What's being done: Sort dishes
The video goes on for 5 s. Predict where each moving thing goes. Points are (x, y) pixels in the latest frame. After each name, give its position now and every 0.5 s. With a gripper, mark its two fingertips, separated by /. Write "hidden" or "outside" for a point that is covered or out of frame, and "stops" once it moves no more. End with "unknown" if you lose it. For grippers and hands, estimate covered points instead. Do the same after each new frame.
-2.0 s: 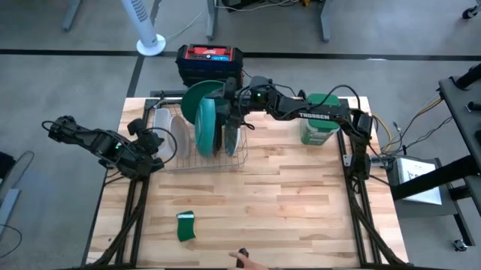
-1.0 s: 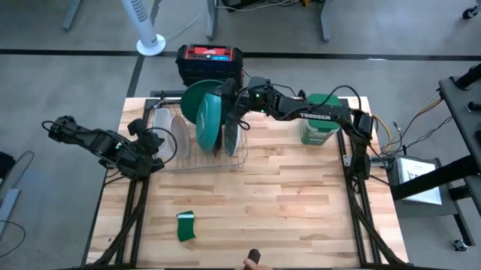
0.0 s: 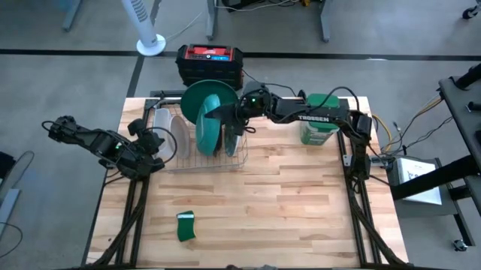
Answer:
teal plate: (208, 124) (208, 122) (210, 123) (212, 131) (212, 132) (212, 132) (210, 132) (207, 131) (212, 133) stops
robot's right gripper: (210, 114)/(205, 115) (212, 108)/(205, 111) (218, 103)/(209, 108) (227, 89)/(217, 87) (228, 96)/(226, 79) (230, 115)/(226, 102) (221, 113)/(219, 105) (214, 111)/(213, 105) (216, 110)/(216, 109) (231, 114)/(227, 107) (227, 119)/(222, 111)

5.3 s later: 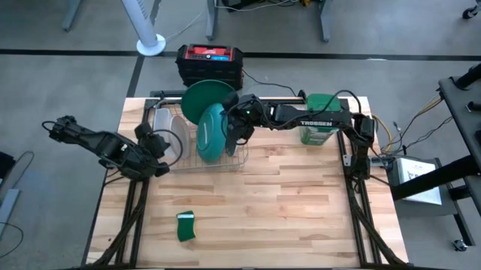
teal plate: (212, 133) (211, 132) (210, 131) (210, 132) (213, 138) (217, 144) (218, 146) (218, 144) (225, 148) (229, 163) (229, 161)
robot's left gripper: (170, 144)/(170, 144) (171, 145)/(171, 145) (171, 145)/(171, 145) (171, 144)/(171, 144) (171, 144)/(171, 144) (171, 144)/(171, 144) (172, 144)/(172, 144) (171, 136)/(171, 136) (177, 132)/(180, 141) (194, 149)/(194, 168) (204, 153)/(205, 167)
robot's right gripper: (223, 120)/(220, 114) (220, 114)/(220, 114) (216, 108)/(216, 108) (208, 113)/(208, 113) (210, 130)/(210, 130) (211, 136)/(211, 136) (211, 134)/(210, 134) (211, 125)/(211, 125) (227, 135)/(227, 135) (229, 153)/(229, 153) (225, 152)/(225, 152)

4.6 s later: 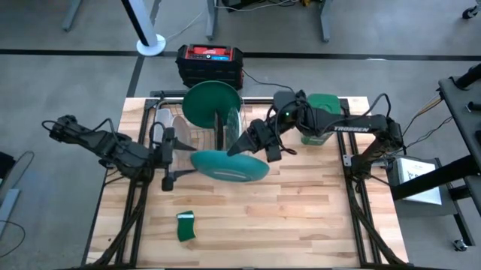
teal plate: (229, 166) (228, 160) (221, 149) (219, 130) (218, 111) (226, 113) (227, 114) (226, 117) (226, 121) (222, 124) (219, 127)
robot's left gripper: (197, 150)/(197, 169) (205, 156)/(205, 165) (205, 165)/(204, 166) (202, 151)/(202, 152) (199, 131)/(199, 132) (211, 134)/(211, 135) (211, 136)/(210, 136) (214, 137)/(214, 137) (213, 137)/(212, 139) (192, 135)/(196, 146) (165, 128)/(172, 143)
robot's right gripper: (229, 156)/(229, 156) (226, 153)/(226, 153) (223, 118)/(223, 118) (257, 61)/(257, 61) (274, 90)/(275, 87) (266, 107)/(271, 97) (282, 109)/(287, 97) (251, 122)/(255, 111) (246, 117)/(247, 115) (251, 103)/(251, 102) (240, 122)/(241, 120)

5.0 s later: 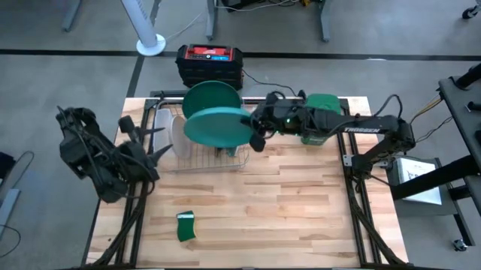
teal plate: (219, 127) (210, 143) (207, 149) (210, 152) (213, 154) (213, 154) (213, 154) (213, 156) (204, 157) (196, 157) (193, 157)
robot's left gripper: (165, 128)/(172, 143) (163, 124)/(170, 139) (165, 127)/(172, 142) (165, 128)/(172, 143) (165, 129)/(172, 144) (166, 130)/(172, 145) (166, 130)/(172, 145) (166, 131)/(173, 147) (167, 132)/(173, 147) (168, 134)/(173, 149) (199, 178)/(200, 194)
robot's right gripper: (240, 122)/(241, 120) (231, 136)/(232, 134) (228, 142)/(229, 139) (227, 144)/(230, 136) (227, 146)/(232, 135) (230, 146)/(236, 130) (230, 146)/(237, 128) (239, 152)/(245, 134) (245, 152)/(252, 135) (245, 153)/(250, 134) (229, 165)/(229, 143)

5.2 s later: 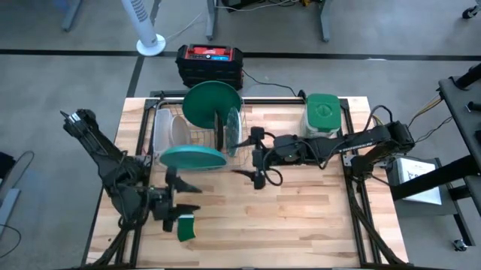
robot's left gripper: (201, 193)/(200, 207) (193, 163)/(192, 178) (173, 143)/(174, 158) (149, 108)/(156, 116) (146, 109)/(146, 109) (144, 108)/(144, 108) (146, 109)/(146, 109) (152, 114)/(152, 114) (138, 94)/(138, 94) stops
robot's right gripper: (233, 171)/(232, 149) (255, 158)/(257, 136) (284, 149)/(288, 129) (295, 147)/(300, 129) (297, 151)/(302, 134) (306, 158)/(310, 142) (311, 156)/(315, 141) stops

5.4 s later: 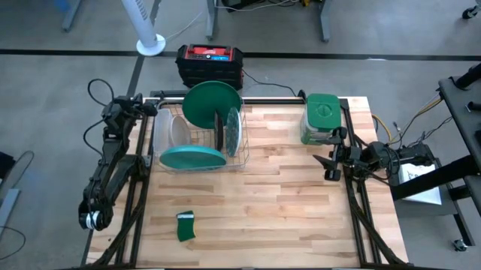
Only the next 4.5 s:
robot's right gripper: (313, 155)/(315, 141) (315, 152)/(317, 140) (305, 168)/(304, 155) stops

